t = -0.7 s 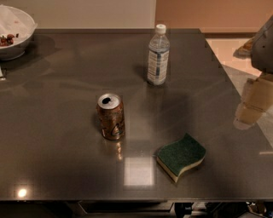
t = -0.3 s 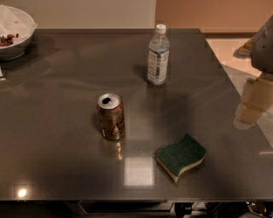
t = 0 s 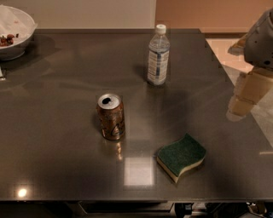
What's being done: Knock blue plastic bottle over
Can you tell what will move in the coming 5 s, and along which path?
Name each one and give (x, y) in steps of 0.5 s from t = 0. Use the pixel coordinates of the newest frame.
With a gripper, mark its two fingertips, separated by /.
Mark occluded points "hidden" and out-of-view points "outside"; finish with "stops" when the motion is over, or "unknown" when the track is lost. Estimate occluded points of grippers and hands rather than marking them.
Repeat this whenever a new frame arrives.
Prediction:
clear plastic bottle with blue and white label: (158, 58) (158, 58) (158, 58) (158, 58) (158, 58) (158, 58) (158, 58) (165, 55) (172, 52) (187, 61) (193, 73)
robot gripper: (233, 117)/(230, 51) (216, 101)/(220, 44) (197, 86)/(207, 37) (177, 75)/(191, 33) (166, 68)/(179, 35) (159, 64)/(169, 39) (151, 60)/(160, 44) (158, 58)/(166, 43) (165, 56)/(171, 41) (179, 65)/(184, 47) (186, 77)/(189, 57)

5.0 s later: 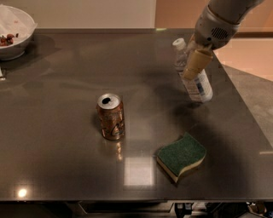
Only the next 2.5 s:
clear plastic bottle with blue and white label: (193, 73) (193, 81) (189, 86) (183, 90) (175, 87) (179, 92)
robot gripper: (186, 77)/(189, 57) (185, 85)/(185, 64) (184, 94)/(181, 68) (182, 102)/(176, 71) (184, 109)/(173, 68) (184, 112)/(172, 70)

